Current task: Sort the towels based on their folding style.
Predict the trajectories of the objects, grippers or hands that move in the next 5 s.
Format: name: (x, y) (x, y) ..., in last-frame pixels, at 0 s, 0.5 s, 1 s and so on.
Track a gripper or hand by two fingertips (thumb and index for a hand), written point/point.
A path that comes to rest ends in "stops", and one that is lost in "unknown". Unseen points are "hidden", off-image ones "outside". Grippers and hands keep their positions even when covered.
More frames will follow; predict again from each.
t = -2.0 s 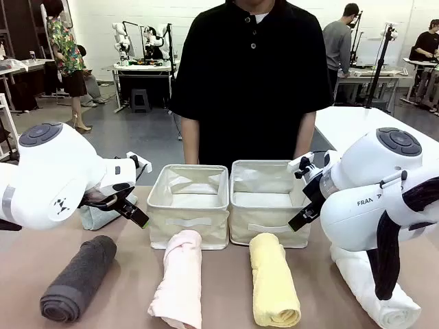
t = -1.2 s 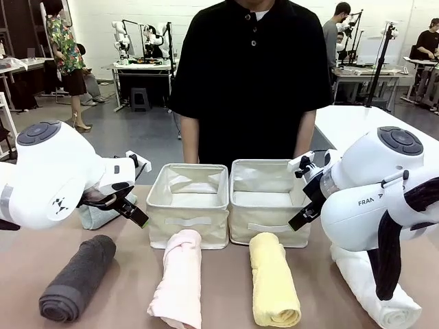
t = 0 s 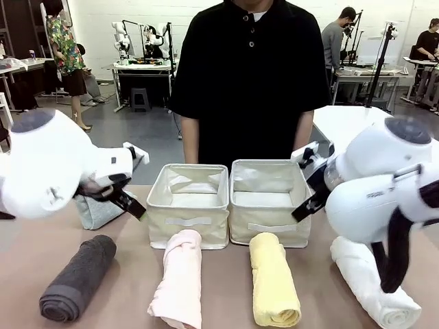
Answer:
dark gray rolled towel: (79, 278) (79, 278) (79, 278) (79, 278) (79, 278) (79, 278) (79, 278) (79, 278) (79, 279) (111, 259) (190, 207)
hand on the left: outside outside outside outside outside outside outside (202, 144)/(200, 154) (147, 221)/(117, 231) (134, 257)/(95, 267) (205, 201)/(195, 212)
robot's left gripper: (144, 219)/(122, 205) (108, 158)/(85, 140) (105, 138)/(82, 118) (104, 140)/(82, 121) (21, 121)/(32, 115) outside outside/(5, 84) outside/(13, 89) stops
robot's right gripper: (318, 207)/(294, 221) (379, 130)/(343, 147) (389, 92)/(349, 111) (389, 99)/(350, 117) (417, 97)/(406, 93) outside outside outside stops

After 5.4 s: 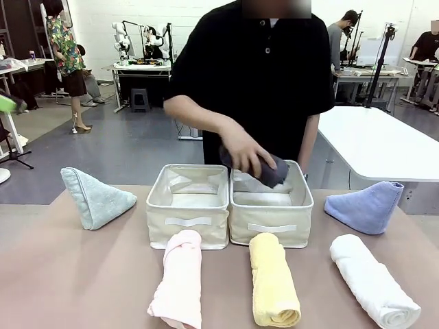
dark gray rolled towel: (254, 164) (263, 193) stops
yellow rolled towel: (274, 280) (274, 280) (274, 280) (274, 280) (274, 280) (274, 280) (274, 280) (274, 280) (274, 280) (275, 281) (286, 261)
mint triangle-folded towel: (95, 198) (95, 198) (95, 198) (95, 198) (95, 198) (95, 198) (95, 198) (89, 191) (72, 173) (37, 167) (30, 168)
hand on the left: (261, 156)/(276, 168) (264, 185)/(278, 195) (258, 149)/(265, 154) outside outside outside outside outside outside outside outside
hand on the right: outside outside outside outside outside outside outside outside (272, 143)/(272, 157) (253, 242)/(278, 271) (263, 243)/(297, 264)
robot's left gripper: (9, 104)/(21, 102) (92, 162)/(83, 160) (87, 160)/(74, 153) (80, 173)/(67, 165) (80, 188)/(67, 179) (78, 191)/(74, 188) (76, 190)/(75, 190) (76, 190)/(74, 188) (51, 157)/(51, 156) outside outside

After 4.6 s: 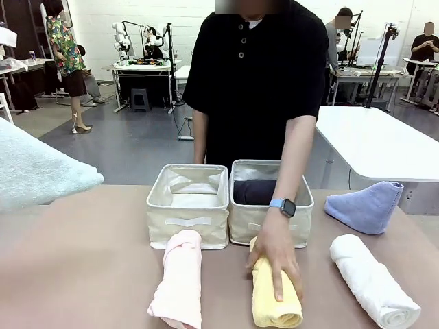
yellow rolled towel: (275, 282) (289, 256) (270, 167) (266, 186) (267, 200) (267, 204) stops
mint triangle-folded towel: (29, 167) (31, 168) (101, 147) (145, 148) (174, 161) (180, 180) (179, 195) (178, 205) stops
hand on the right: (248, 267)/(279, 300) (267, 236)/(302, 256) (276, 155)/(270, 159) (264, 175)/(250, 185) (258, 187)/(241, 199) (261, 185)/(249, 200) outside outside outside outside outside
robot's left gripper: outside outside (65, 122)/(68, 119) (120, 120)/(122, 118) (153, 134)/(154, 132) (159, 155)/(161, 152) (160, 176)/(161, 173) (157, 191)/(164, 181) (157, 192)/(164, 183) (157, 191)/(166, 179) (122, 134)/(137, 122)

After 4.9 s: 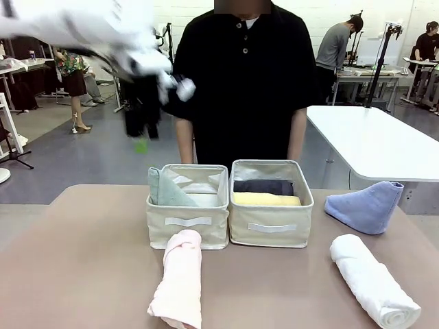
pink rolled towel: (179, 281) (179, 281) (201, 251) (223, 222) (259, 171) (264, 198) (265, 211) stops
hand on the left: outside (235, 135)/(236, 145) (229, 158)/(231, 169) (223, 181)/(226, 194) (272, 161)/(288, 172) (284, 193)/(300, 205) (273, 206)/(292, 208) (238, 168)/(241, 176) outside outside outside
robot's left gripper: (143, 154)/(155, 142) outside/(8, 98) outside outside outside outside stops
robot's right gripper: outside outside outside outside outside outside outside (424, 145)/(430, 157) (392, 186)/(395, 203) (395, 178)/(398, 194) (377, 165)/(366, 184)

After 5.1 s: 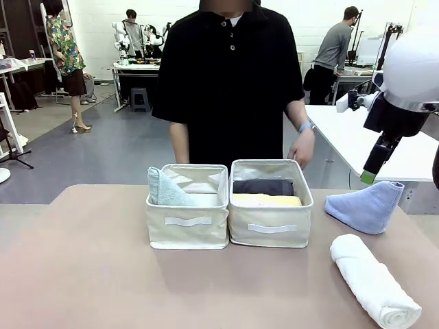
white rolled towel: (374, 282) (374, 282) (374, 282) (349, 239) (291, 154) (264, 169) (265, 180) stops
hand on the right: (289, 160)/(295, 171) (310, 170)/(321, 181) (333, 244)/(374, 257) (329, 224)/(360, 239) (299, 140)/(301, 154) (270, 159)/(255, 165) (267, 170)/(253, 181) (273, 160)/(273, 169) outside outside outside
robot's right gripper: (381, 163)/(367, 182) (415, 173)/(397, 191) outside outside outside/(434, 192) (395, 171)/(378, 180) (401, 185)/(384, 191) (400, 185)/(383, 191) (398, 189)/(380, 195) (384, 203)/(382, 204) (386, 203)/(385, 204)

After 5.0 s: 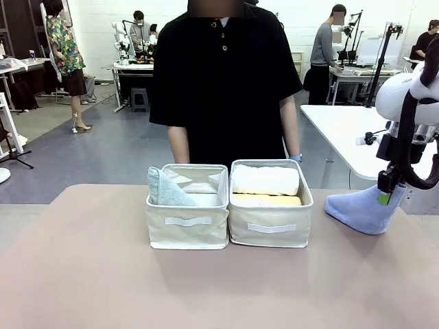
blue triangle-folded towel: (368, 208) (372, 196) (392, 165) (405, 143) (360, 144) (278, 136) (242, 139) (237, 140) (225, 140) (209, 145) (199, 155)
robot's right gripper: (386, 203)/(385, 204) (390, 196)/(387, 197) (437, 133)/(434, 134) outside (383, 129)/(380, 131) (298, 113)/(297, 116) (262, 124)/(260, 126) (262, 123)/(261, 125) (249, 124)/(248, 126) (233, 128)/(233, 131) (217, 142)/(216, 144)

